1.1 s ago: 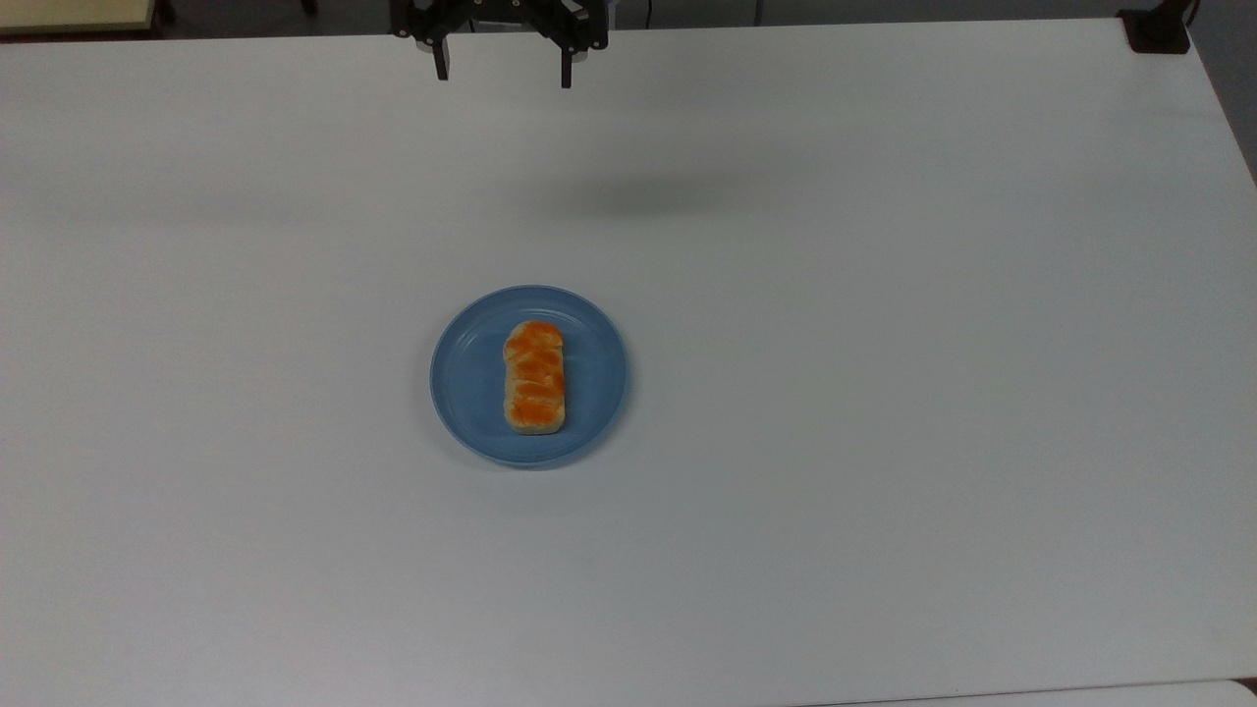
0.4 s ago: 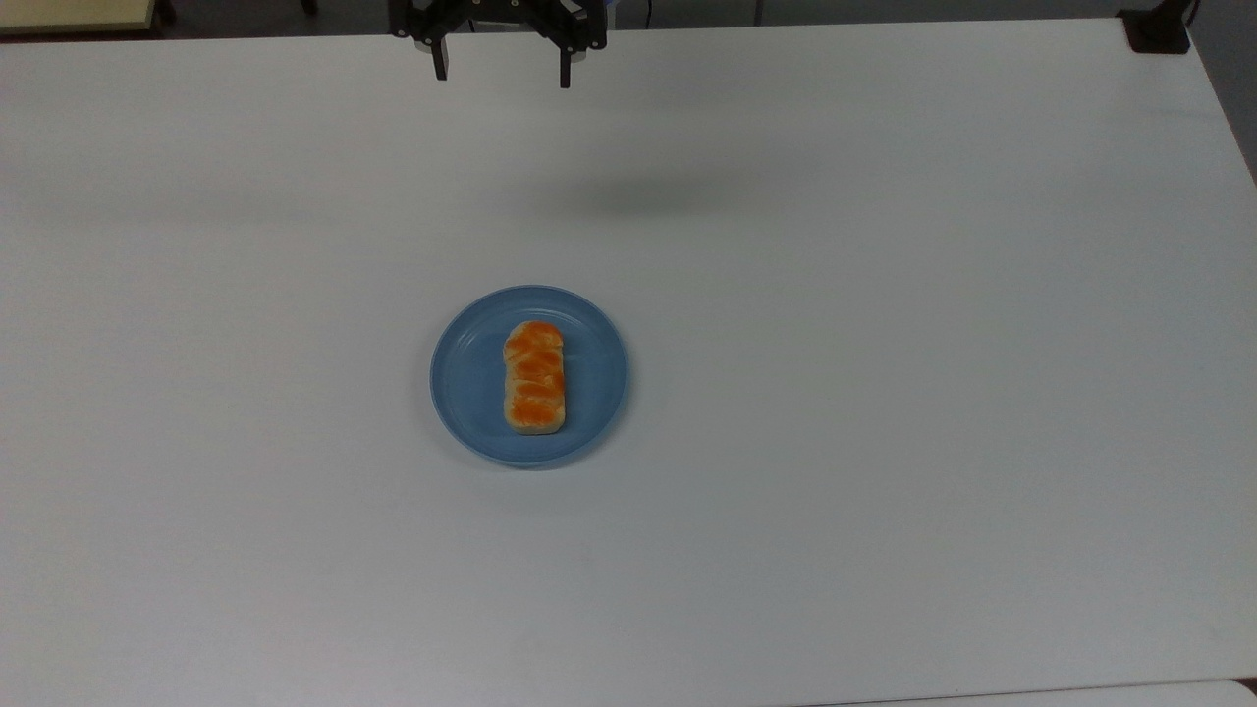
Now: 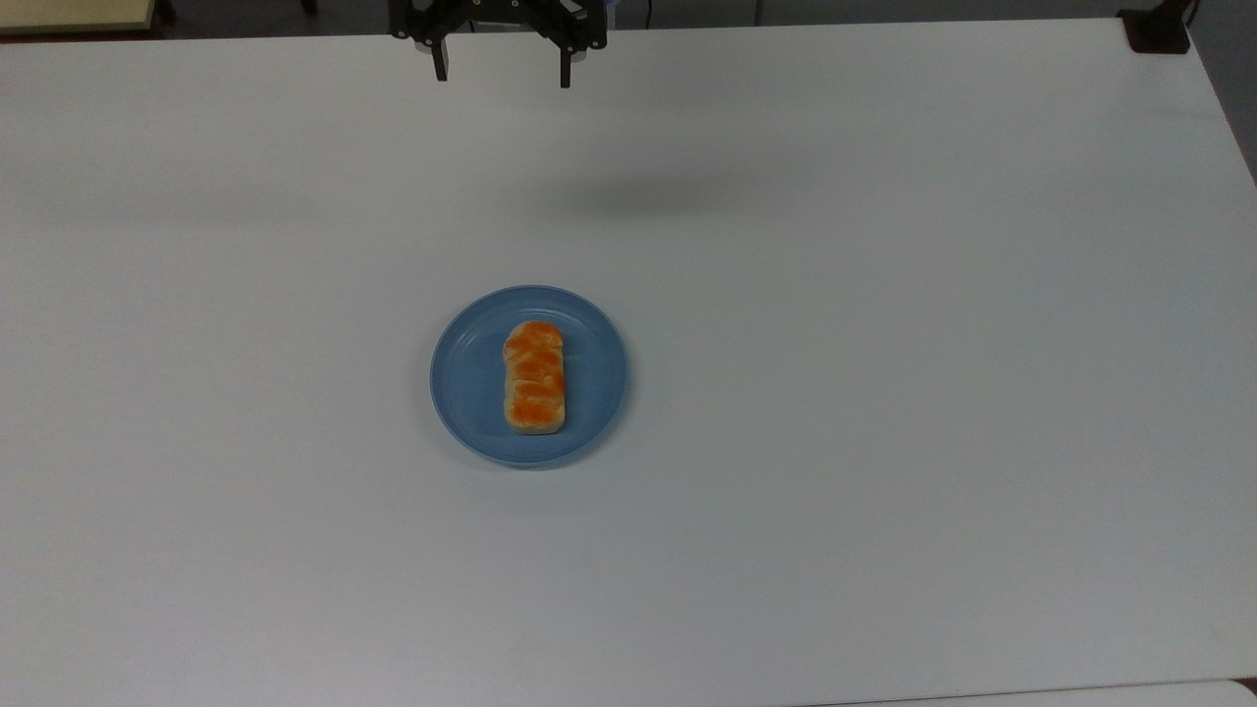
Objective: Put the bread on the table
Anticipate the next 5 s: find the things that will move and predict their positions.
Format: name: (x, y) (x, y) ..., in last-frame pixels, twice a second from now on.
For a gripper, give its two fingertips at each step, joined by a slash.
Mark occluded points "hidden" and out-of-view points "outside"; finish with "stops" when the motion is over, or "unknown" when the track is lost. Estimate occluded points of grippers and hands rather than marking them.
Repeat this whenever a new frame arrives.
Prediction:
golden bread roll: (534, 377) (534, 377) (534, 377) (534, 377) (535, 377) (536, 378) (529, 380) (420, 364) (291, 344) (287, 354) (287, 355)
gripper: (447, 71)/(558, 77) (455, 105)/(565, 105) (470, 248)/(571, 245) (485, 343)/(576, 339) (492, 374)/(577, 369) (512, 381)/(559, 379) (514, 384)/(552, 381) (414, 369)/(455, 368) (273, 345)/(314, 342) (267, 358)/(313, 354) (243, 359)/(332, 352)

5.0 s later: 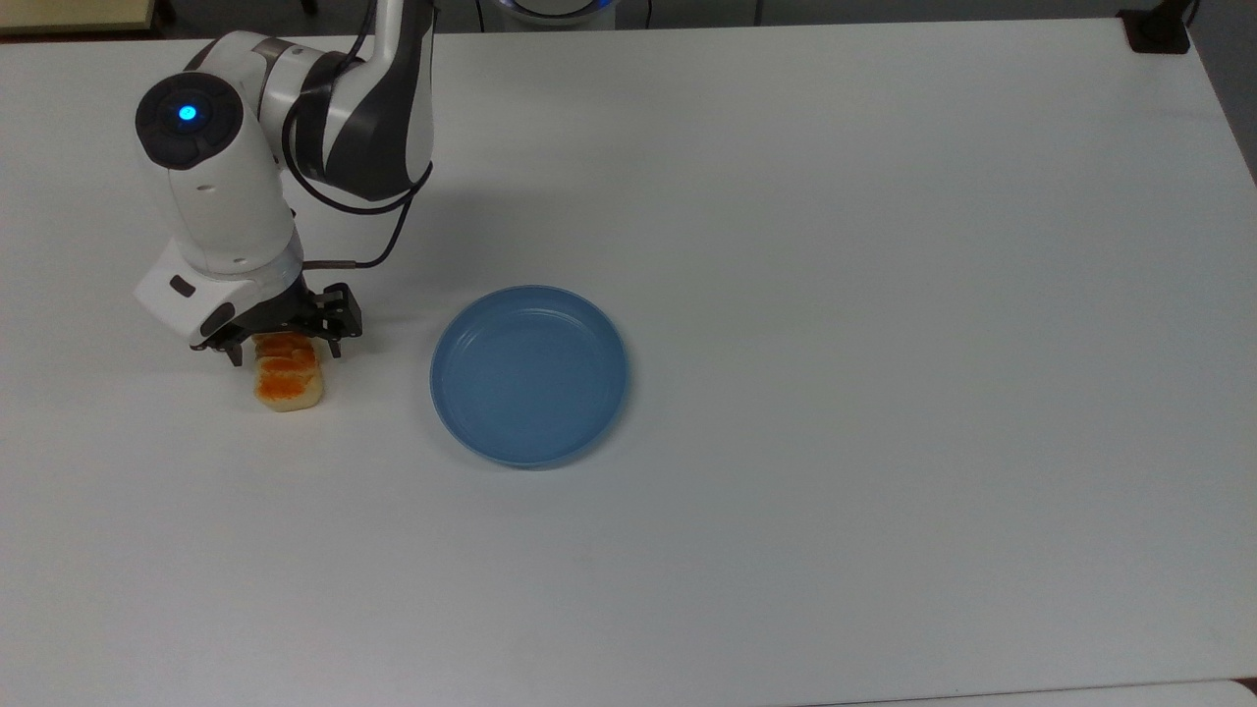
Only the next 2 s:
gripper: (243, 359)/(332, 351) (291, 341)/(388, 342) (416, 188)/(522, 194) (449, 80)/(560, 89) (442, 75)/(553, 85)

